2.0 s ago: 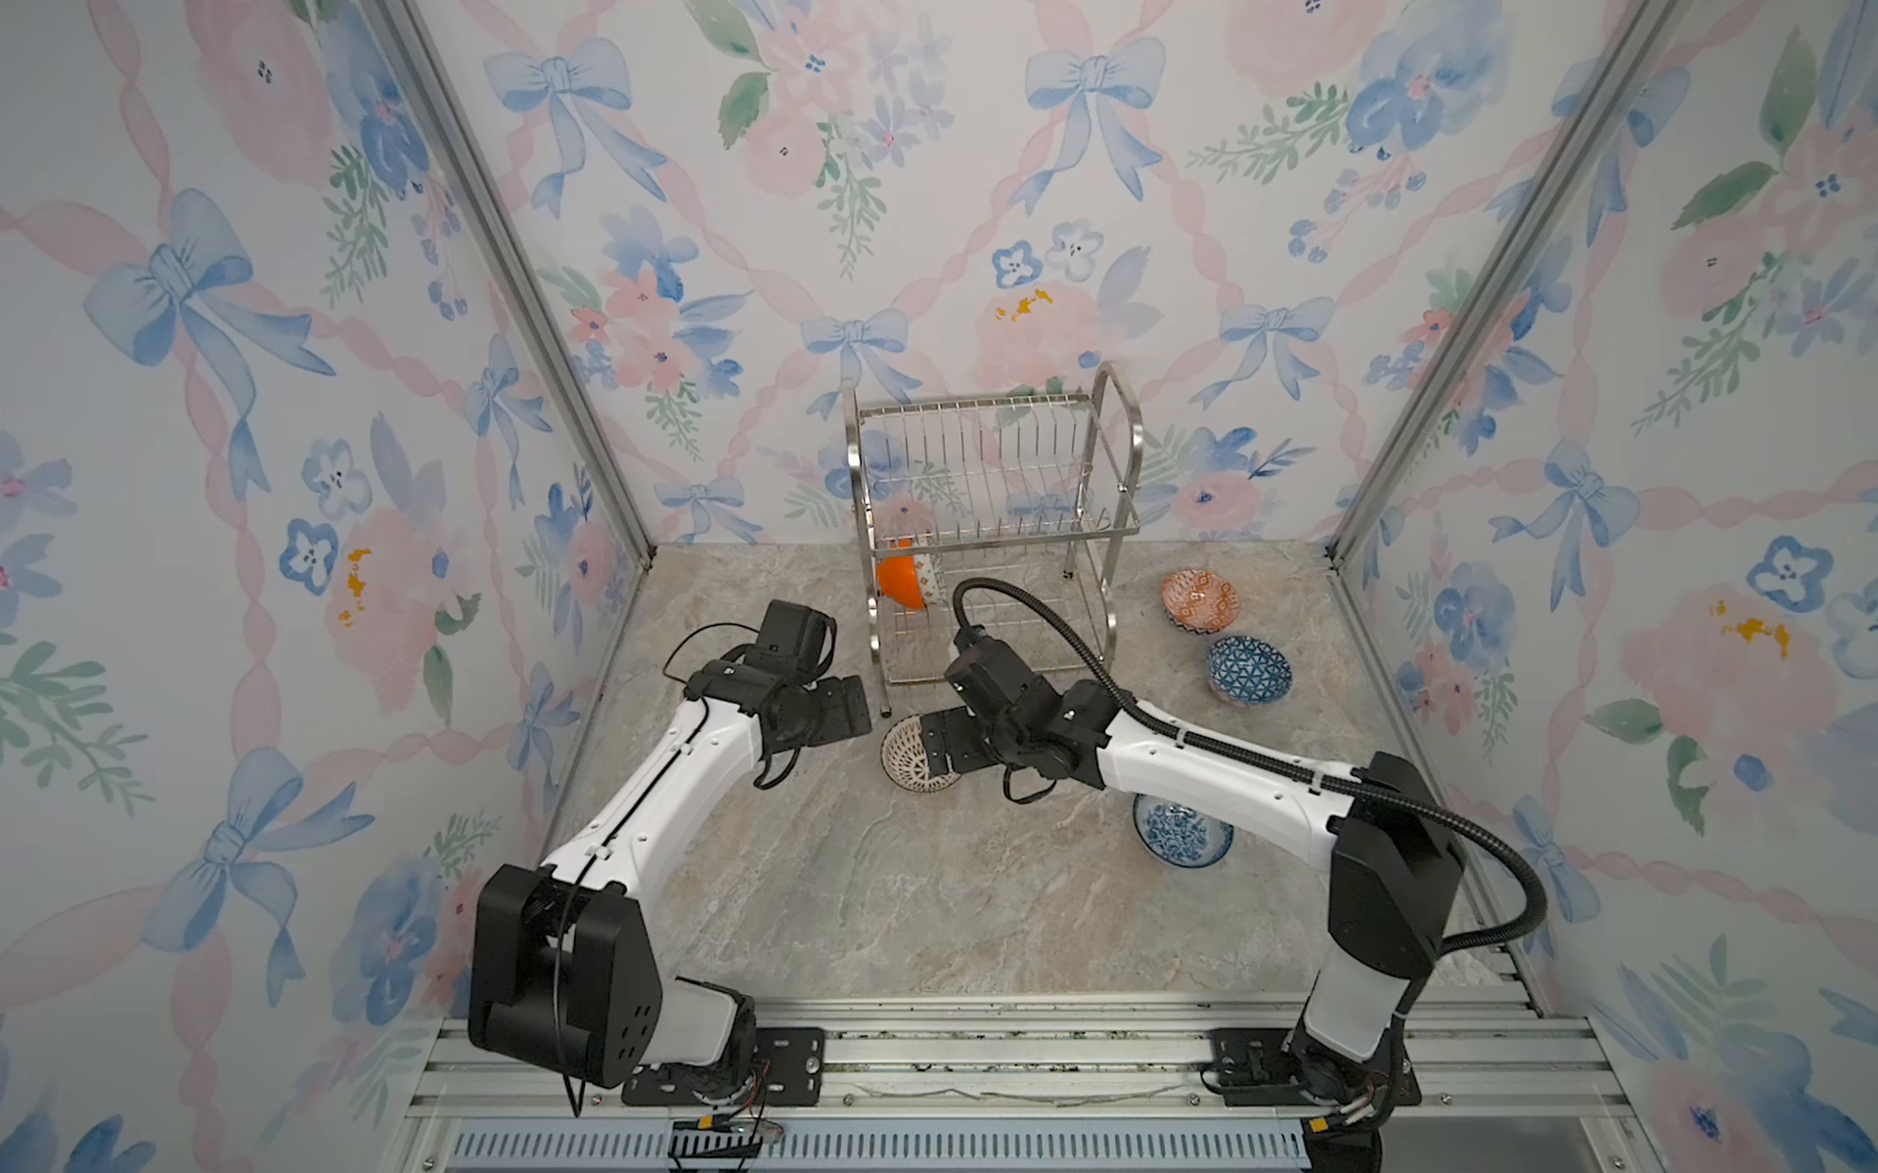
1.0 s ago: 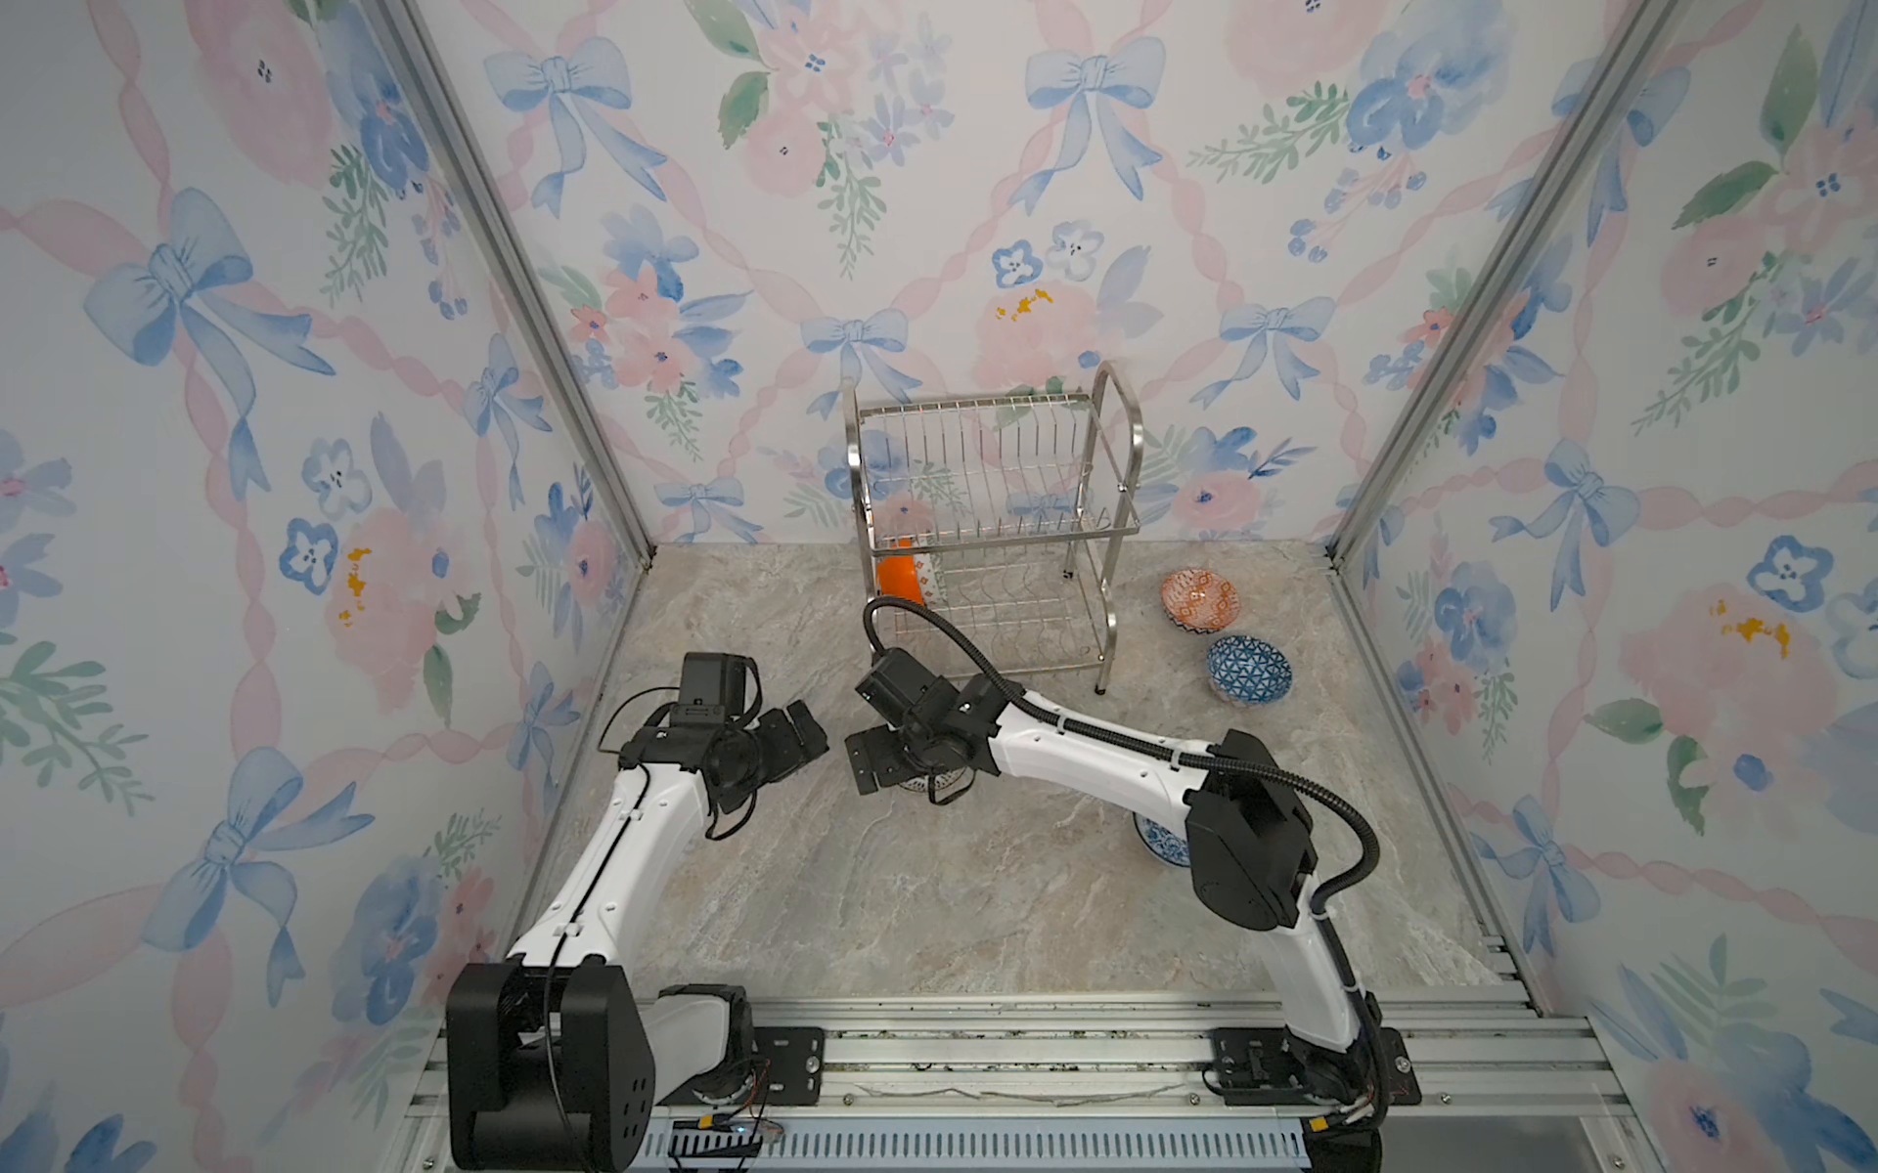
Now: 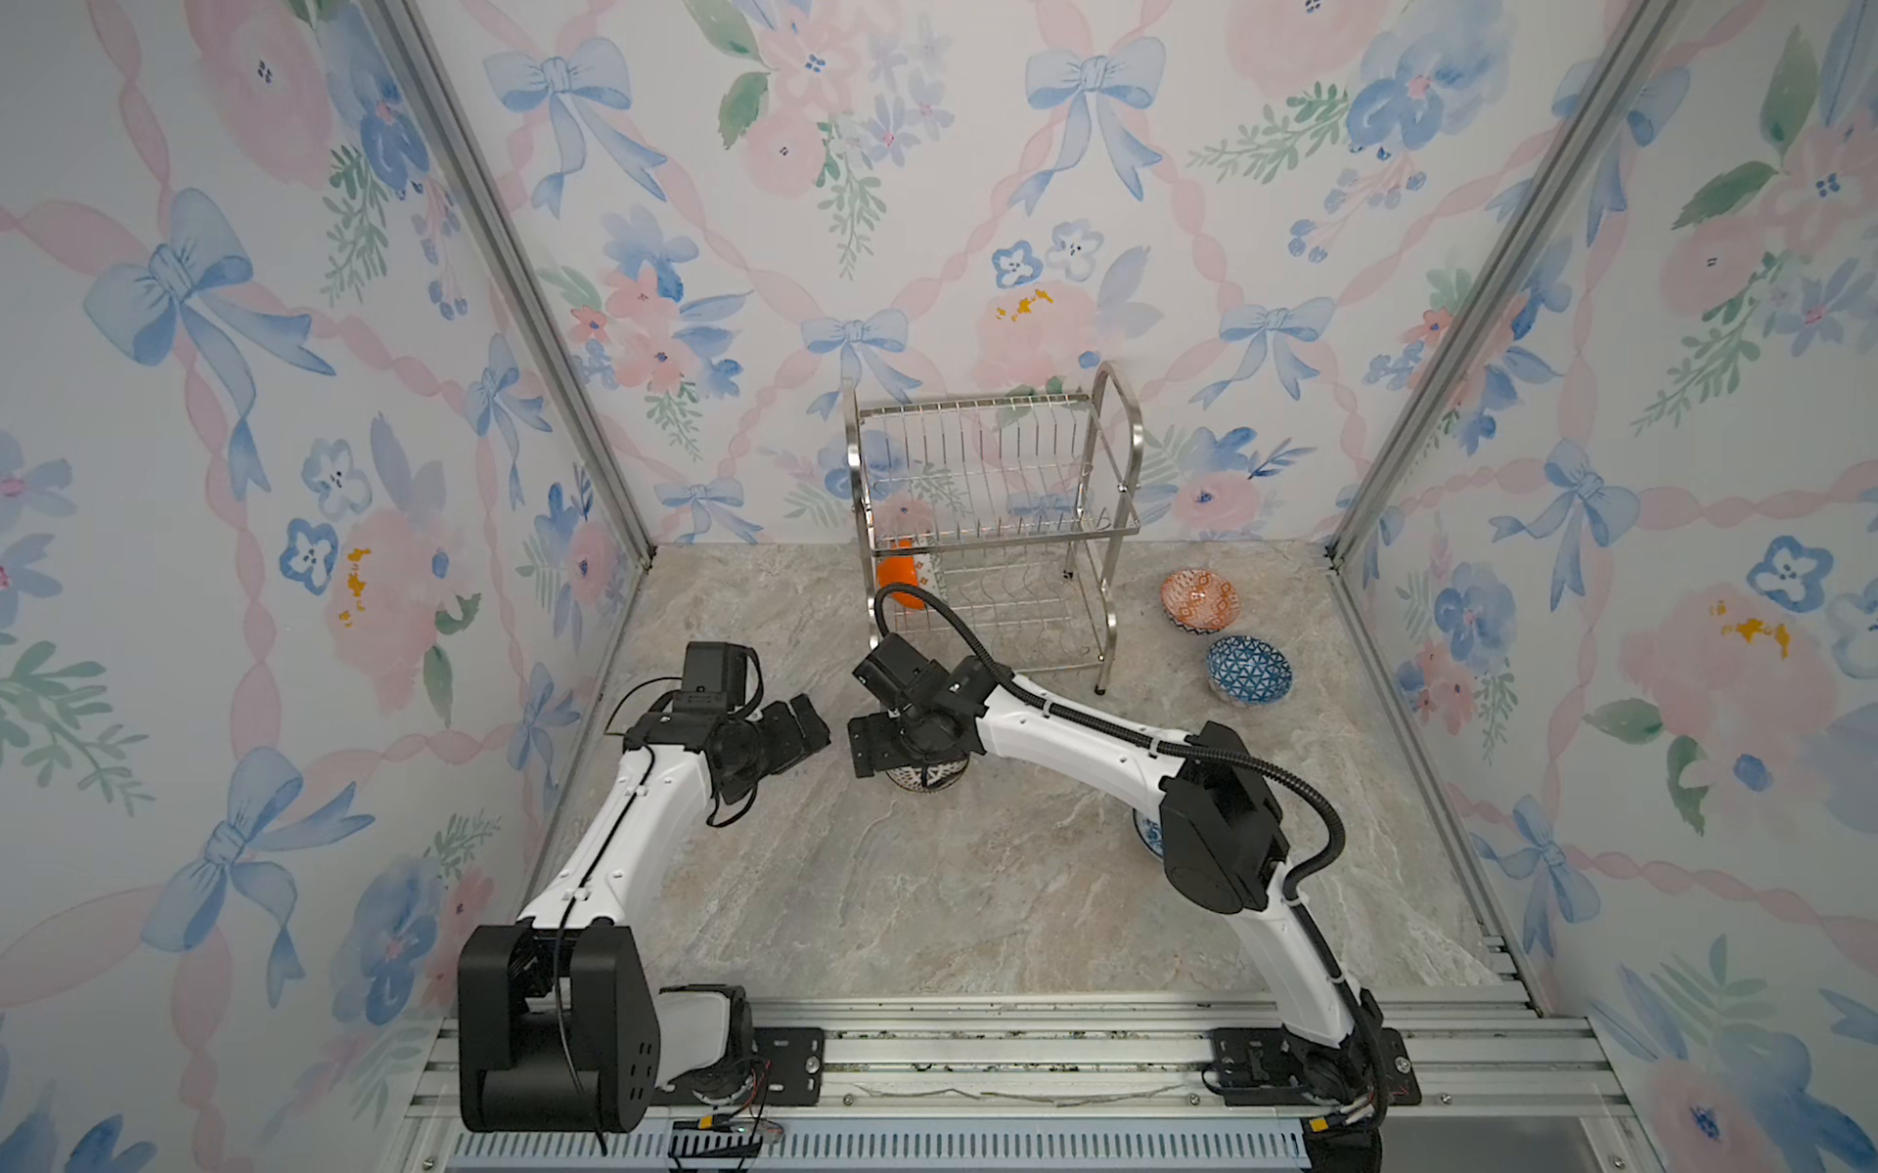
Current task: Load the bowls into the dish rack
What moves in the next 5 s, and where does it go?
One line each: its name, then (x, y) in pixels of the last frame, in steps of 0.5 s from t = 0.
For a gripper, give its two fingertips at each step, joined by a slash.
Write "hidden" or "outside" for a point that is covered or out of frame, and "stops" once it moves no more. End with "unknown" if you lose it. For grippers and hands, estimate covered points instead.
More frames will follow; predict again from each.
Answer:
white and brown patterned bowl: (927, 754) (927, 754) (933, 754) (937, 754) (948, 756) (981, 767) hidden hidden (1024, 636) (1010, 629) (996, 622)
robot's left gripper: (766, 770)/(827, 730) (766, 770)/(827, 731) (763, 771)/(824, 732) (761, 777)/(822, 737) (761, 783)/(821, 743) (763, 783)/(824, 745) (766, 780)/(826, 742) (779, 770)/(836, 731) (828, 695)/(886, 659) (839, 670)/(894, 638) (854, 658)/(893, 636)
robot's right gripper: (858, 756)/(922, 746) (878, 766)/(913, 762) (884, 764)/(901, 762) (890, 763)/(897, 761) (902, 759)/(905, 758) (931, 767)/(933, 766) (941, 759)/(943, 758) (939, 749)/(941, 748) (995, 650)/(996, 649) (985, 624)/(986, 624) (984, 622)/(986, 622)

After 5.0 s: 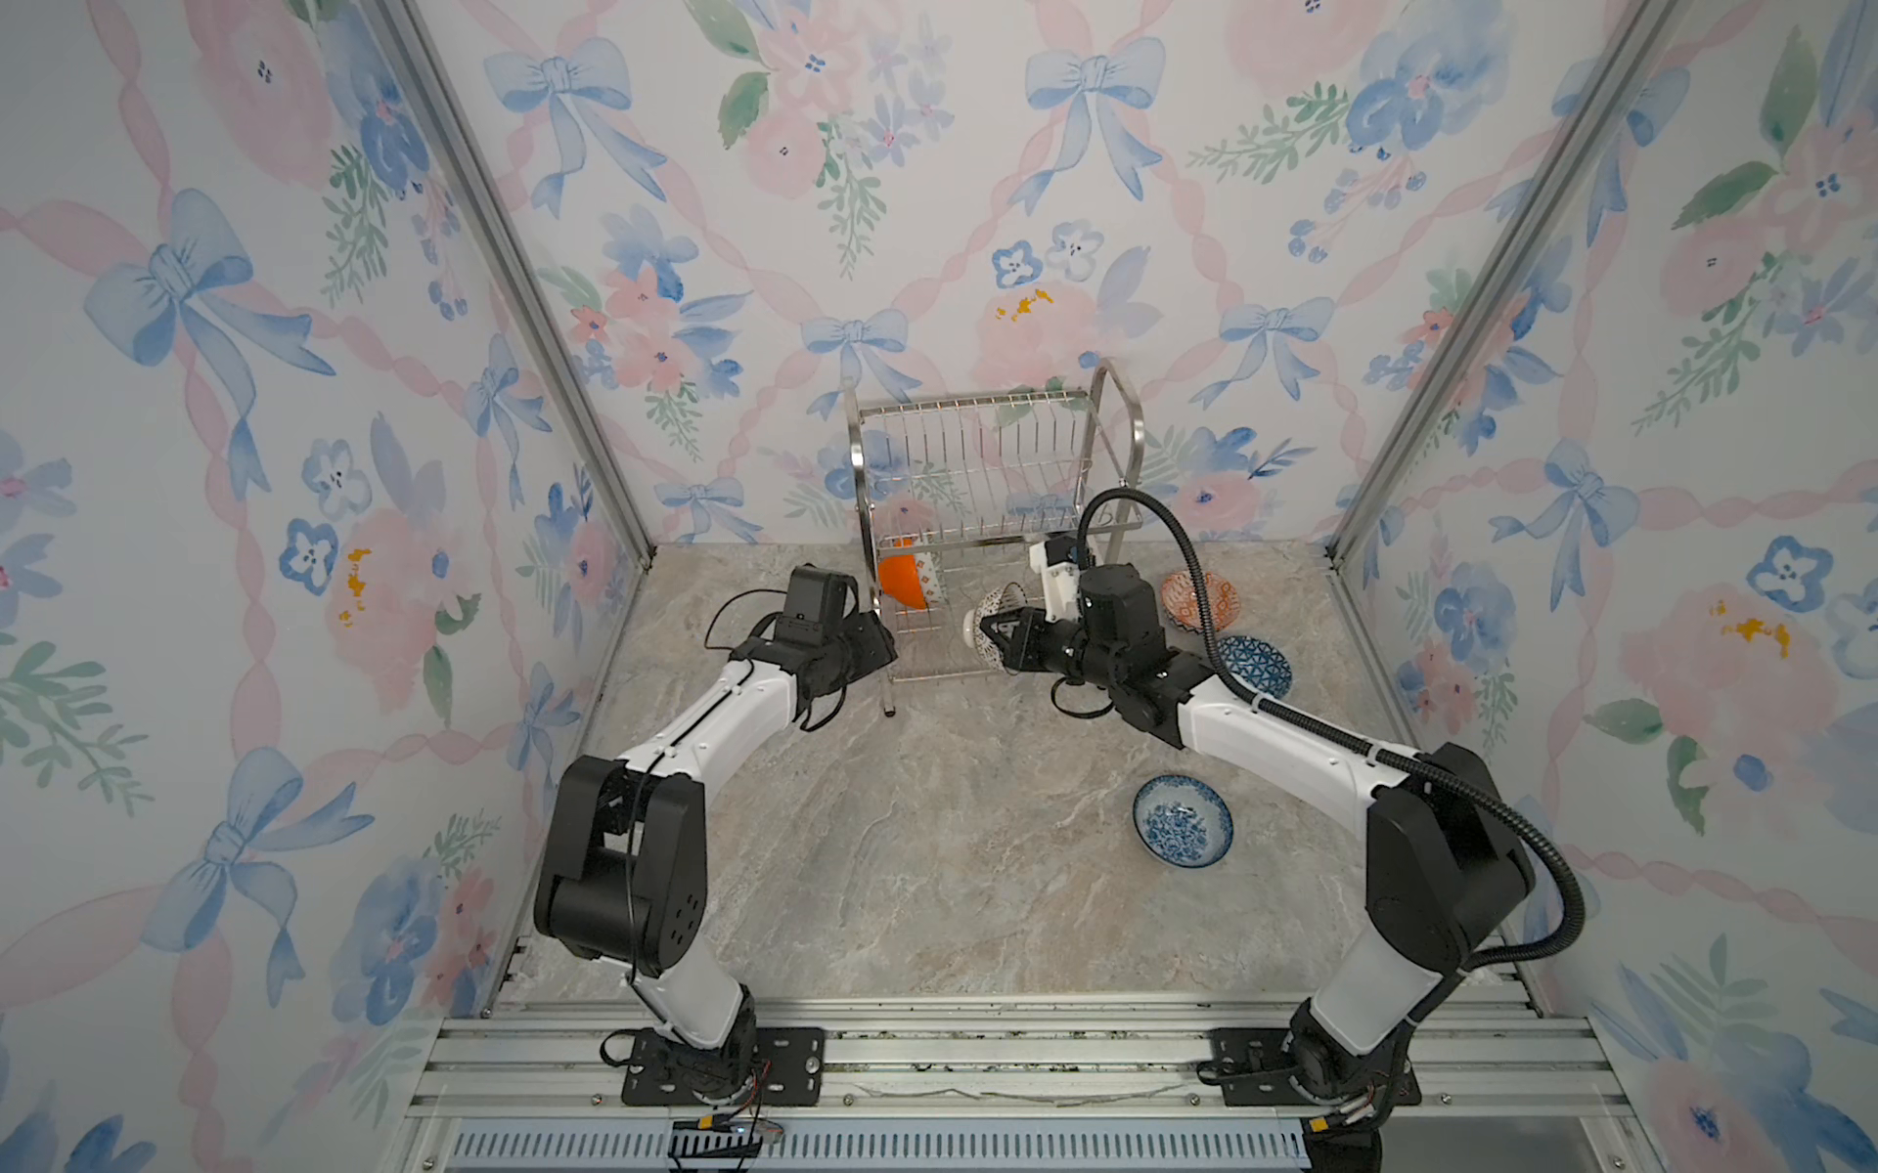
white and brown patterned bowl: (995, 622) (993, 624) (988, 622) (989, 626) (989, 629) (977, 619) (967, 609) (963, 597) stops
robot's left gripper: (856, 659)/(893, 638) (882, 665)/(903, 653) (885, 662)/(898, 658) (879, 666)/(892, 663) (882, 677)/(894, 676) stops
robot's right gripper: (984, 622)/(985, 622) (998, 624)/(999, 625) (987, 620)/(988, 620) (985, 610)/(986, 611) (992, 626)/(993, 626) (975, 609)/(976, 610) (968, 606)/(969, 607) (971, 587)/(972, 587) (970, 572)/(971, 573) stops

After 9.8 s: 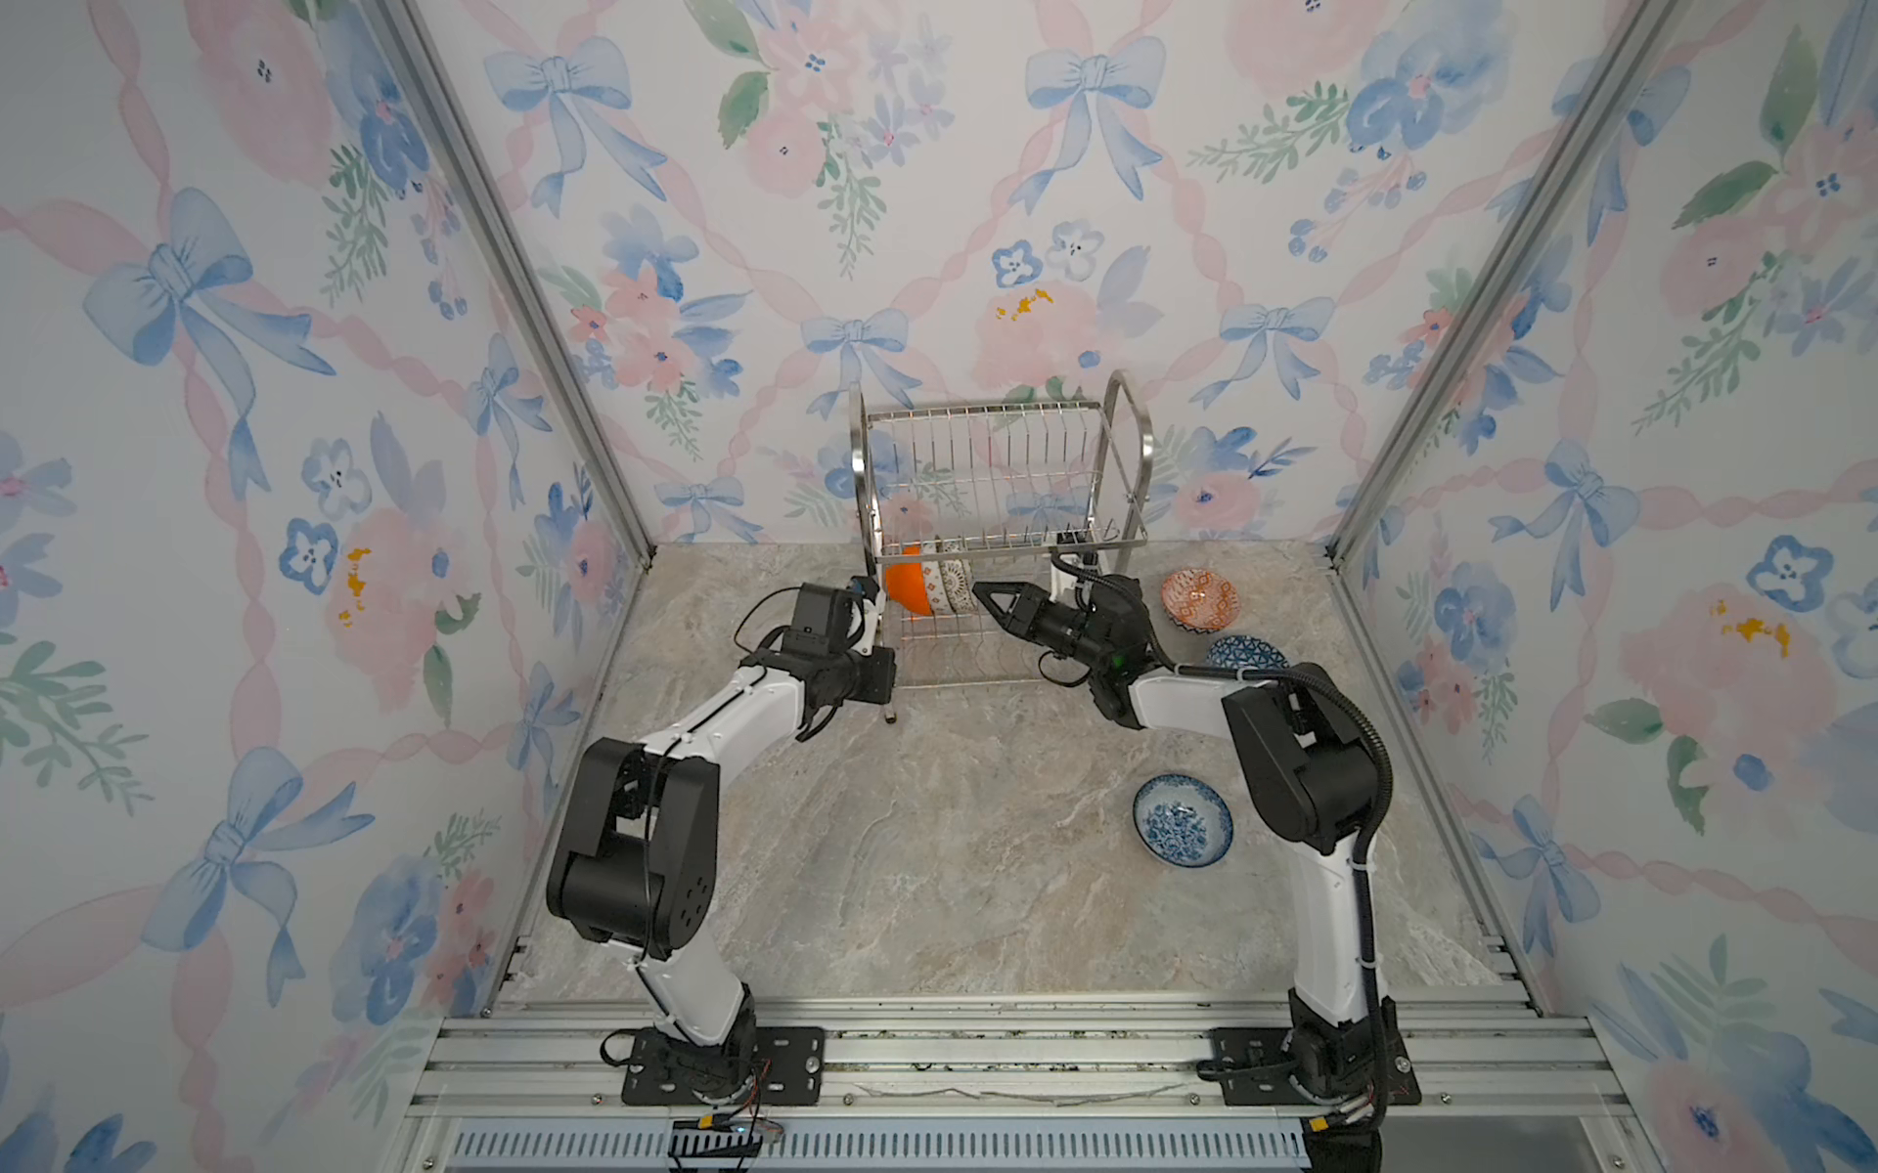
robot's left gripper: (885, 672)/(893, 674) (884, 672)/(893, 673) (883, 672)/(892, 673) (880, 673)/(888, 674) (871, 691)/(893, 691) (859, 714)/(892, 713) (838, 720)/(903, 718) (866, 713)/(935, 724) (904, 729)/(977, 753) (925, 717)/(998, 746) (923, 711)/(998, 742)
robot's right gripper: (973, 587)/(979, 590) (979, 606)/(985, 608) (969, 638)/(979, 640) (941, 700)/(957, 699) (941, 728)/(984, 721) (963, 731)/(1018, 726) (989, 729)/(1048, 729) (1080, 752)/(1155, 757) (1203, 782)/(1283, 812) (1193, 804)/(1257, 827) (1198, 825)/(1237, 840)

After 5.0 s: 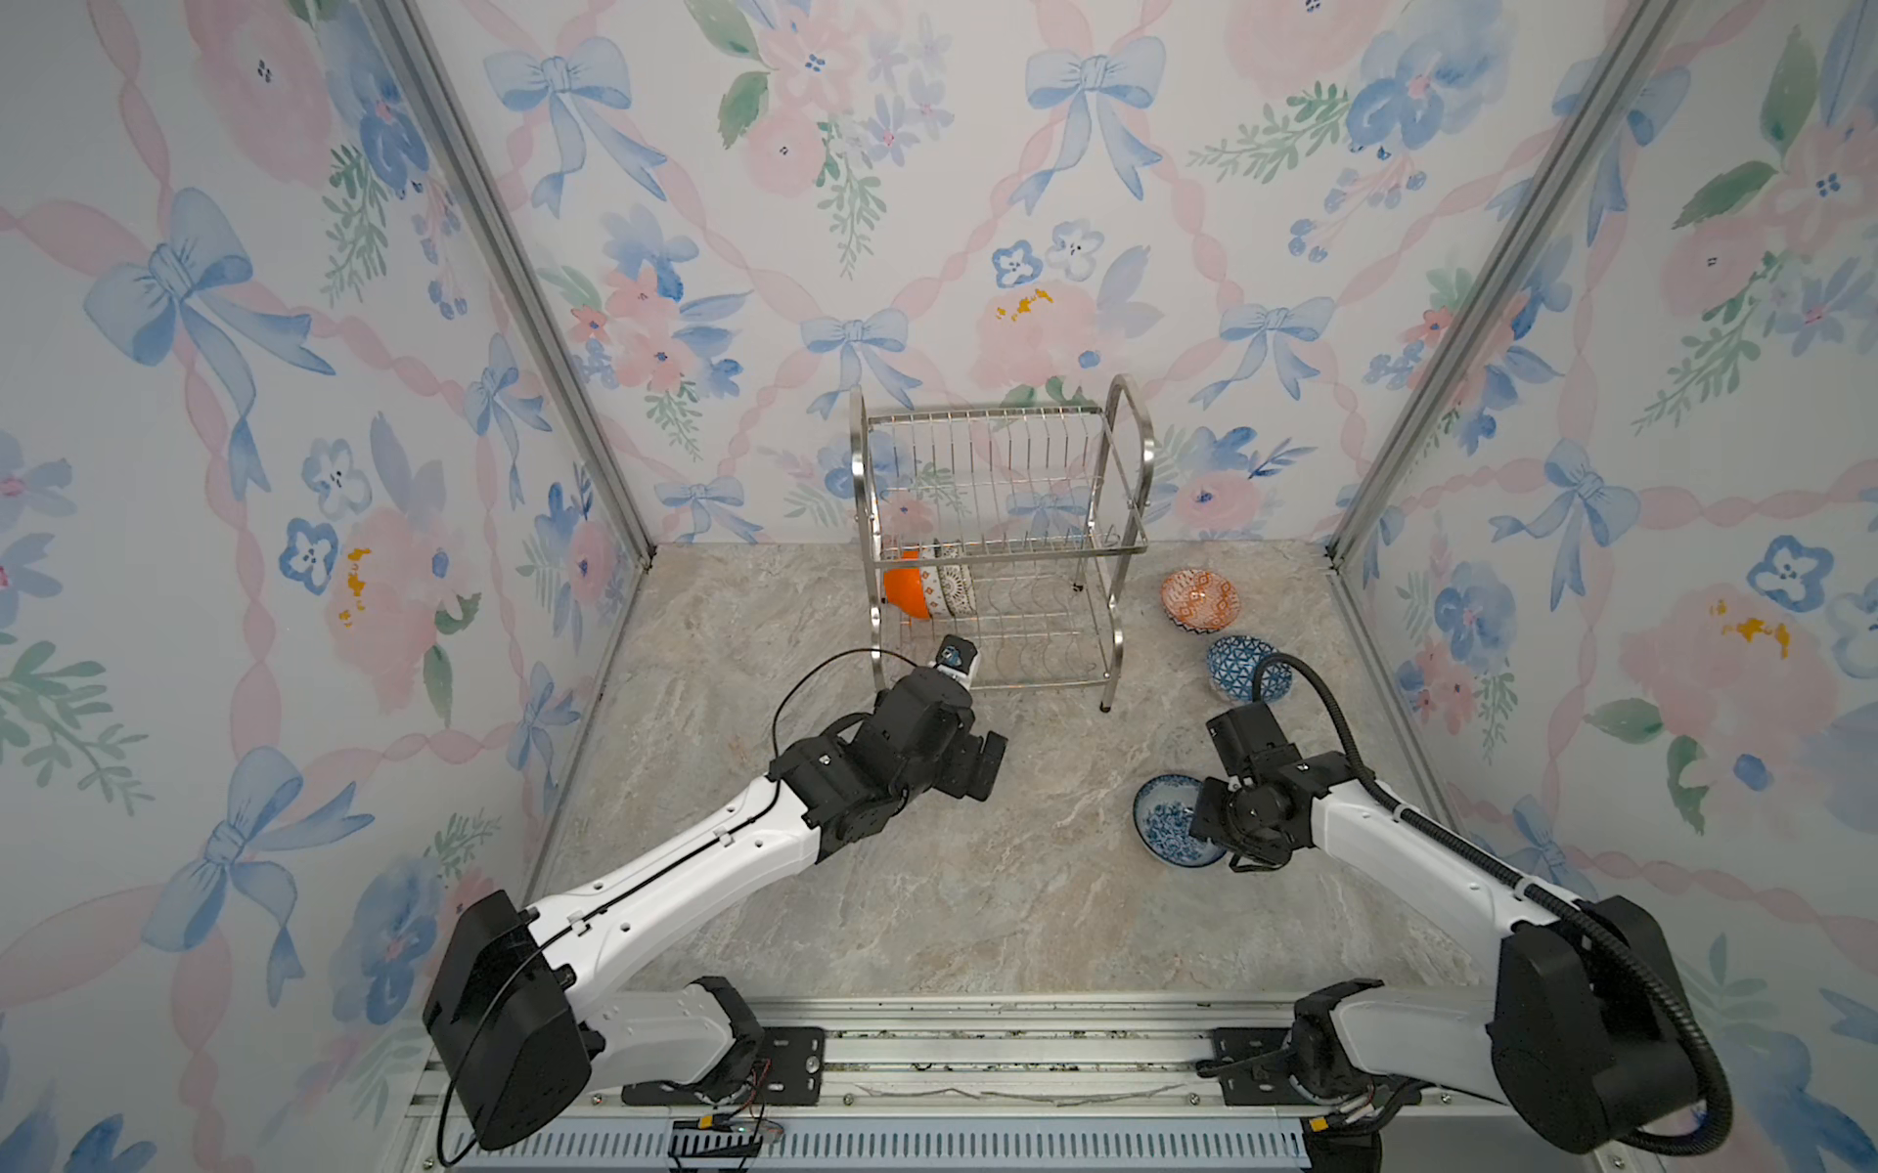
blue and white floral bowl: (1183, 821) (1125, 805) (1029, 783) (1027, 782) (1025, 780) (1024, 779) (1024, 778) (1023, 771) (1013, 758) (982, 690) (972, 653)
robot's left gripper: (923, 711)/(998, 742) (907, 700)/(983, 731) (868, 704)/(945, 721) (867, 711)/(942, 723) (844, 699)/(914, 694) (842, 706)/(903, 690) (847, 725)/(905, 707) (846, 729)/(904, 710) (848, 727)/(906, 709) (842, 688)/(899, 667) (860, 668)/(906, 653)
robot's right gripper: (1198, 825)/(1237, 840) (1162, 802)/(1171, 804) (1052, 787)/(1060, 788) (1027, 770)/(1071, 773) (973, 764)/(1041, 757) (947, 789)/(1001, 781) (958, 784)/(985, 779) (973, 780)/(979, 779) (966, 765)/(969, 765) (945, 678)/(948, 678) (945, 632)/(947, 633)

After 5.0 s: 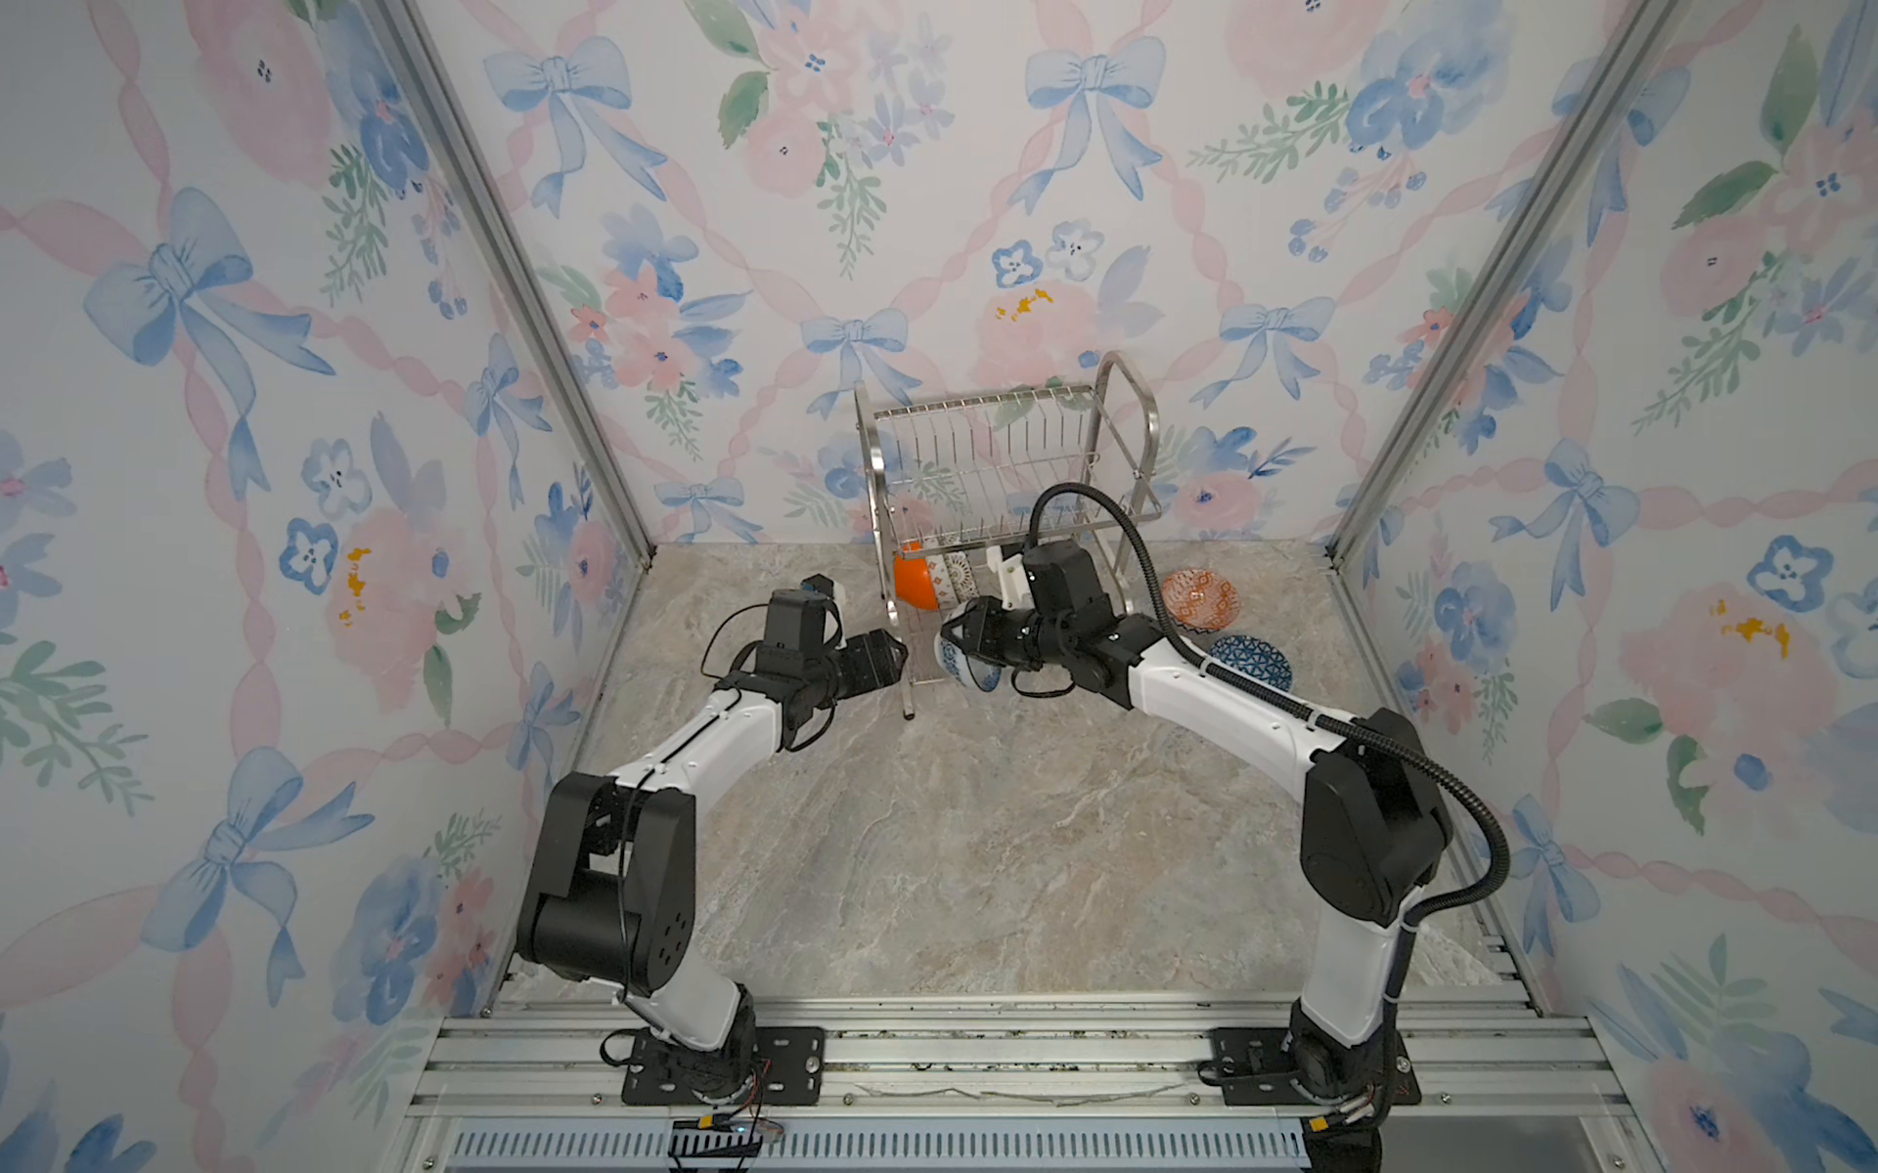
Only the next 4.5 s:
blue and white floral bowl: (971, 651) (982, 658) (998, 652) (987, 642) (965, 641) (944, 639) (928, 638) stops
robot's left gripper: (860, 667)/(906, 652) (895, 663)/(939, 652) (905, 672)/(926, 667) (904, 671)/(916, 670) stops
robot's right gripper: (945, 630)/(947, 630) (956, 639)/(958, 640) (982, 628)/(985, 629) (975, 609)/(976, 611) (953, 609)/(954, 610) (935, 609)/(936, 611) (924, 606)/(925, 608) (918, 603)/(918, 605) stops

